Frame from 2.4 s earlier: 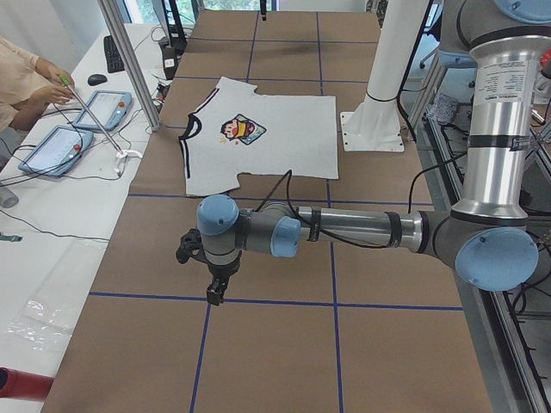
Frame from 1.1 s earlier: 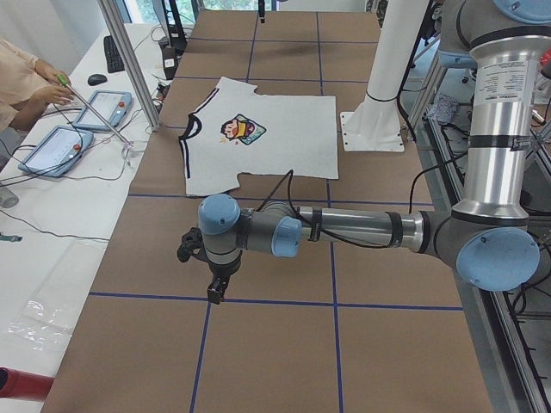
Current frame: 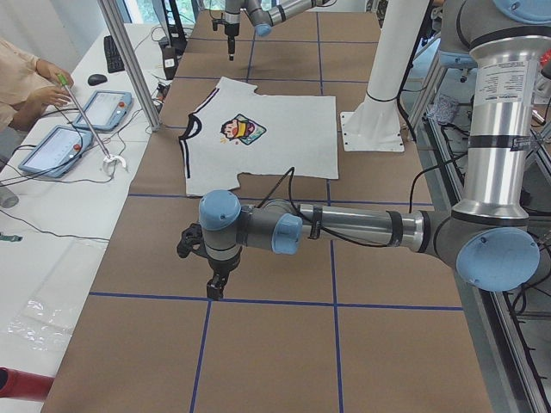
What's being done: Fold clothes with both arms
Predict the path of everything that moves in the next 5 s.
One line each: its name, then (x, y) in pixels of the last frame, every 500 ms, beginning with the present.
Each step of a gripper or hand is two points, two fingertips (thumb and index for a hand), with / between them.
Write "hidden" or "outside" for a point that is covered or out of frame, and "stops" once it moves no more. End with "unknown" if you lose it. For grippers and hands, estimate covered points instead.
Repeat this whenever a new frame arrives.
hand on the left: (65, 91)/(71, 98) (64, 90)/(69, 97) (63, 88)/(67, 95) (62, 87)/(65, 94) (60, 86)/(63, 92) (58, 86)/(61, 90) (57, 85)/(59, 89) (56, 85)/(59, 89) (56, 85)/(59, 90) (56, 87)/(59, 93) (57, 88)/(59, 95)
robot's left gripper: (219, 295)/(233, 267) (219, 295)/(233, 267) (218, 294)/(233, 266) (218, 294)/(232, 266) (219, 294)/(233, 266) (219, 294)/(233, 266) (218, 291)/(233, 263) (219, 290)/(233, 263) (218, 288)/(232, 260) (210, 262)/(226, 236) (201, 224)/(213, 200)
robot's right gripper: (234, 59)/(233, 53) (225, 69)/(227, 63) (221, 78)/(225, 72) (222, 82)/(226, 76) (223, 81)/(224, 80) (222, 80)/(222, 80) (223, 89)/(223, 89) (214, 98)/(214, 98) (210, 98)/(211, 97) (207, 97)/(214, 91) (212, 89)/(219, 84)

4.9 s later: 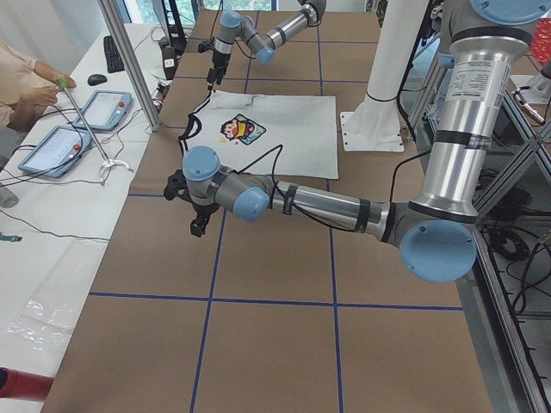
robot's left gripper: (203, 234)/(216, 210) (192, 211)/(201, 189) (184, 205)/(191, 185) (185, 199)/(190, 186) (186, 196)/(190, 185) (186, 197)/(189, 190) (188, 190)/(188, 190) (192, 163)/(192, 162) (195, 145)/(195, 145) (195, 144)/(195, 144) (197, 147)/(199, 139)
robot's right gripper: (211, 91)/(219, 86) (215, 84)/(222, 79) (222, 79)/(229, 75) (224, 79)/(231, 75) (225, 79)/(232, 75) (224, 77)/(230, 72) (223, 76)/(229, 71) (223, 75)/(229, 70) stops

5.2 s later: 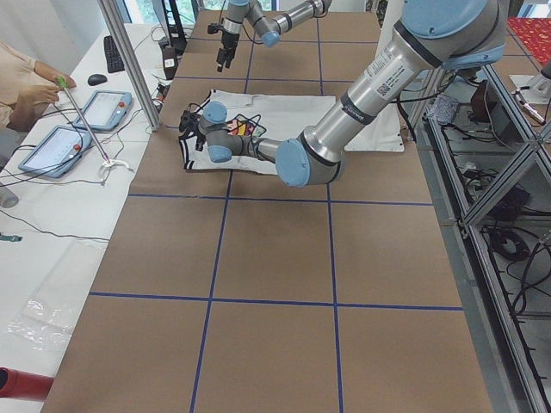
robot's left gripper: (202, 148)/(205, 139) (223, 144)/(226, 132) (249, 142)/(249, 125) (272, 144)/(270, 126) (278, 146)/(276, 128) (278, 146)/(276, 128) (279, 145)/(277, 127) (279, 144)/(277, 126) (279, 144)/(277, 125) (280, 144)/(278, 125) (297, 151)/(293, 133)
robot's right gripper: (221, 74)/(229, 70) (245, 87)/(255, 82) (288, 91)/(297, 85) (314, 96)/(324, 90) (331, 99)/(342, 93) (333, 99)/(343, 94) (330, 100)/(340, 94) (329, 100)/(338, 96) (331, 100)/(336, 98) (333, 98)/(333, 98) (330, 95)/(331, 95)

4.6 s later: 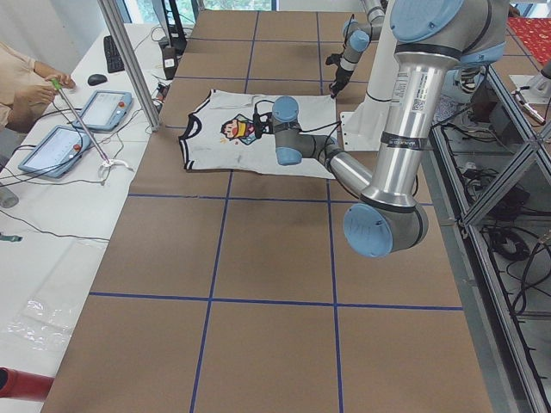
reacher stick with green handle: (87, 129) (88, 129) (88, 129) (89, 129) (91, 128) (91, 128) (90, 128) (90, 128) (93, 126) (96, 124) (98, 123)
hand on the right: (60, 83)/(74, 86) (61, 82)/(75, 85) (63, 82)/(75, 85) (64, 82)/(76, 84) (66, 80)/(77, 83) (66, 80)/(77, 82) (66, 80)/(77, 82) (66, 80)/(78, 82) (69, 79)/(79, 79) (72, 79)/(81, 76) (75, 78)/(83, 74)
robot's left gripper: (281, 144)/(278, 126) (302, 155)/(298, 137) (331, 167)/(325, 153) (338, 175)/(331, 162) (339, 179)/(332, 166) (339, 181)/(333, 169) (338, 180)/(334, 173) (338, 181)/(335, 174) (338, 179)/(336, 176) (342, 167)/(342, 167) (347, 145)/(347, 144)
robot's right gripper: (332, 98)/(333, 98) (330, 94)/(331, 94) (331, 95)/(332, 94) (332, 95)/(333, 95) (332, 95)/(333, 95) (333, 95)/(333, 95) (333, 95)/(333, 95) (333, 95)/(333, 95) (332, 95)/(333, 95) (333, 94)/(333, 94) (338, 82)/(339, 82)

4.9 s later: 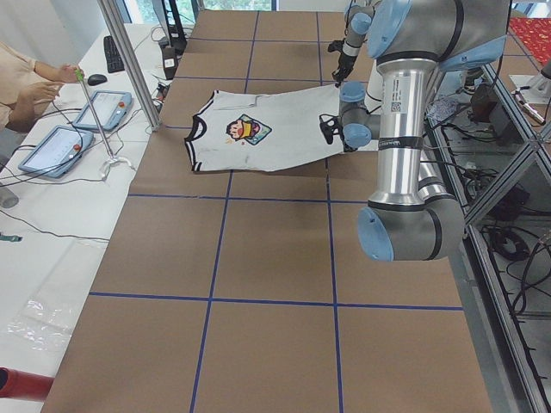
white printed T-shirt: (266, 129) (259, 130) (252, 131) (246, 131) (240, 131) (236, 132) stops
robot's left gripper: (347, 148)/(346, 148) (331, 137)/(331, 137) (288, 136)/(288, 136) (251, 145)/(251, 145) (222, 159)/(221, 159) (215, 158)/(215, 158) (210, 159)/(210, 159) (208, 162)/(208, 162) (208, 164)/(208, 164) (206, 165)/(205, 160) (203, 163)/(203, 158)
robot's right gripper: (339, 86)/(339, 85) (324, 76)/(324, 75) (293, 73)/(293, 73) (258, 76)/(259, 76) (234, 79)/(234, 79) (226, 84)/(227, 84) (226, 85)/(226, 84) (224, 84)/(225, 84) (224, 84)/(224, 84) (221, 85)/(227, 82) (247, 86)/(255, 83)

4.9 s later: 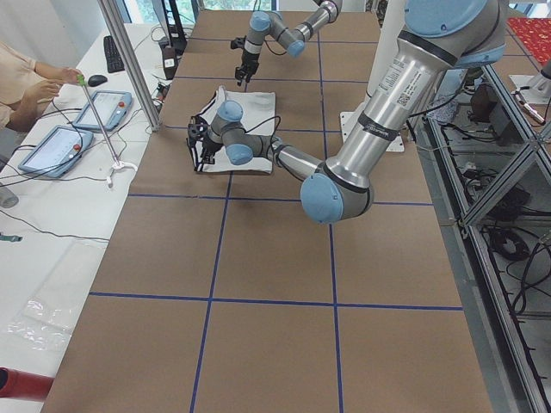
white printed T-shirt: (234, 132) (234, 132) (235, 132) (242, 130) (250, 128) (258, 126) (294, 117) (305, 115) stops
robot's left gripper: (203, 163)/(203, 158) (203, 162)/(203, 157) (203, 162)/(203, 157) (203, 163)/(203, 157) (203, 162)/(203, 157) (206, 152)/(205, 146) (227, 140)/(227, 128) (265, 139)/(261, 119) (292, 145)/(283, 127) (305, 156)/(297, 141) (309, 160)/(303, 148)
robot's right gripper: (239, 86)/(246, 83) (263, 89)/(272, 86) (266, 94)/(275, 92) (269, 96)/(273, 95) (272, 93)/(273, 93) (297, 90)/(297, 90) (342, 87)/(342, 87) (357, 83)/(360, 80) (311, 77)/(321, 73) (273, 76)/(282, 74) (267, 77)/(277, 75)

